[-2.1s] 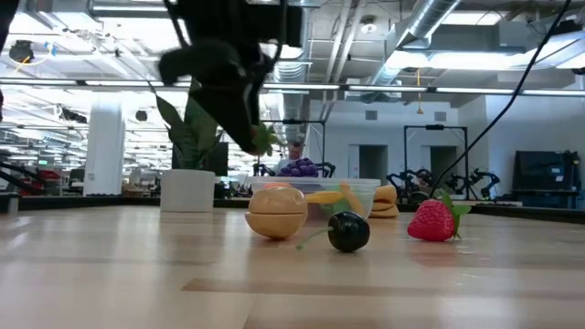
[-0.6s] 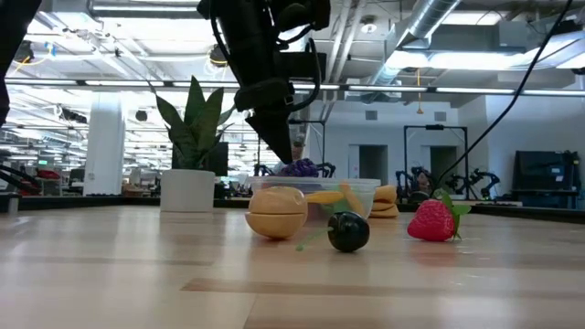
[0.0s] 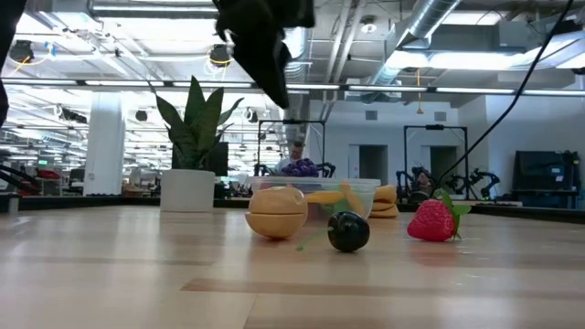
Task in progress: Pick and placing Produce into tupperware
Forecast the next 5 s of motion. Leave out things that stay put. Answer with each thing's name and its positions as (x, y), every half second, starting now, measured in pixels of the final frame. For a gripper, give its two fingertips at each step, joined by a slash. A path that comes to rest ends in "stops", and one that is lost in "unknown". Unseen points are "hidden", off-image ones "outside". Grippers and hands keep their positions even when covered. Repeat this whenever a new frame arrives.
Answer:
robot's left gripper: (287, 109)/(282, 106) (247, 75)/(238, 65) (181, 88)/(174, 73) (171, 83)/(166, 68) (172, 83)/(168, 69) stops
robot's right gripper: outside (520, 66)/(511, 79) (457, 93)/(448, 111) (461, 154)/(443, 167) (456, 205)/(442, 211) (431, 203)/(424, 208) (451, 209)/(434, 212) (444, 209)/(428, 211) (454, 235)/(433, 235) (446, 240)/(431, 239) (442, 241)/(434, 241)

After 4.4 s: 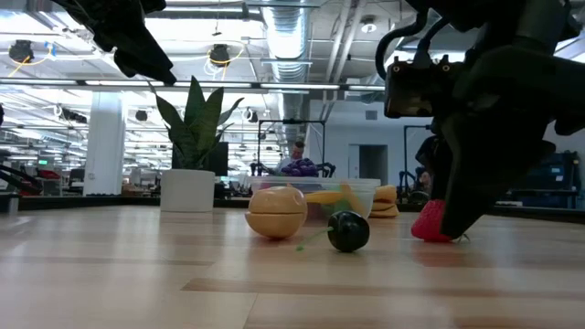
red toy strawberry: (437, 220) (433, 220) (429, 220) (415, 197) (396, 170) (376, 145) (356, 120) (353, 147) (353, 159) (359, 180) (360, 187)
robot's right gripper: (447, 240)/(431, 239) (443, 242)/(434, 241) (432, 236)/(425, 236) (415, 221)/(411, 224) (375, 137)/(378, 149) (348, 85)/(353, 97) (341, 112)/(348, 118) (344, 152)/(351, 155) (347, 167)/(354, 169) (346, 166)/(354, 169) (351, 101)/(359, 112)

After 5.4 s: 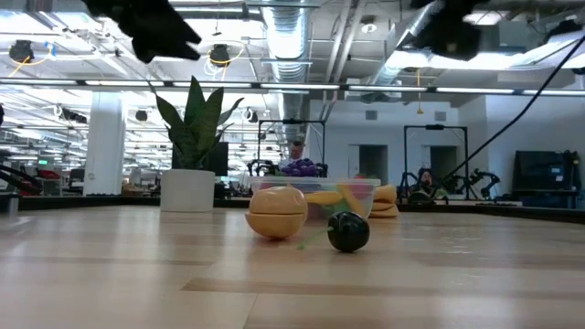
robot's left gripper: (200, 58)/(200, 44) (207, 87)/(192, 66) (201, 142)/(191, 110) (211, 135)/(221, 94) (224, 119)/(253, 82) (254, 81)/(283, 41) (267, 34)/outside (297, 33)/outside (271, 99)/(302, 80) (362, 64)/(386, 40) (358, 85)/(390, 53)
robot's right gripper: (408, 15)/(409, 48) outside/(435, 11) outside outside outside outside outside outside outside outside outside

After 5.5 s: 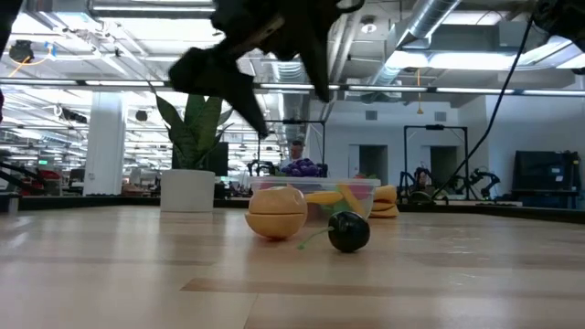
tan toy potato: (276, 213) (276, 213) (281, 213) (297, 214) (309, 214) (334, 214) (334, 214) (334, 214) (331, 213) (329, 213) (339, 182)
dark toy cherry: (348, 232) (348, 232) (348, 232) (348, 232) (362, 232) (397, 233) (425, 239) (404, 239) (415, 239) (427, 239) (431, 239)
robot's left gripper: (270, 134)/(324, 102) (243, 170)/(301, 150) (257, 188)/(316, 168) (263, 211)/(325, 193) (282, 236)/(351, 214) (288, 238)/(356, 217) (302, 234)/(365, 215) (308, 231)/(364, 215) (311, 230)/(353, 219) (313, 230)/(351, 219) (331, 222)/(372, 208)

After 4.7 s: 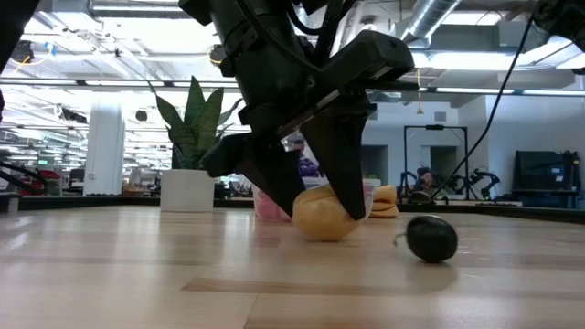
tan toy potato: (328, 213) (346, 162) (363, 111) (337, 110) (334, 120) (345, 123) (343, 135) (341, 148) (339, 160) (338, 170) (338, 170)
robot's left gripper: (315, 229)/(354, 218) (346, 211)/(389, 193) (373, 120)/(407, 104) (318, 123)/(341, 120) (325, 127)/(346, 125) (336, 131)/(359, 128) (336, 138)/(359, 136) (335, 159)/(358, 160) (335, 159)/(361, 159) (354, 144)/(384, 139) (415, 33)/(443, 2)

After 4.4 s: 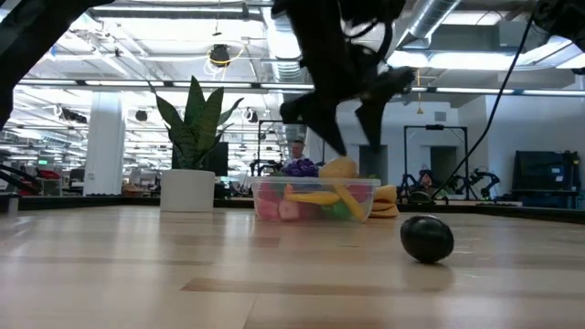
robot's left gripper: (343, 155)/(373, 153) (402, 61)/(431, 39) (328, 54)/(337, 26) (270, 51)/(257, 39) (226, 24)/(221, 18) (177, 55)/(173, 34) (153, 73)/(146, 50) (162, 37)/(151, 11) (142, 28)/(127, 4) (128, 24)/outside (125, 32)/(107, 10)
robot's right gripper: outside outside outside outside/(560, 5) (529, 22)/(523, 35) (526, 46)/(511, 66) (461, 76)/(450, 98) (464, 80)/(444, 107) (425, 117)/(419, 141) (422, 138)/(425, 160) (445, 198)/(442, 215)

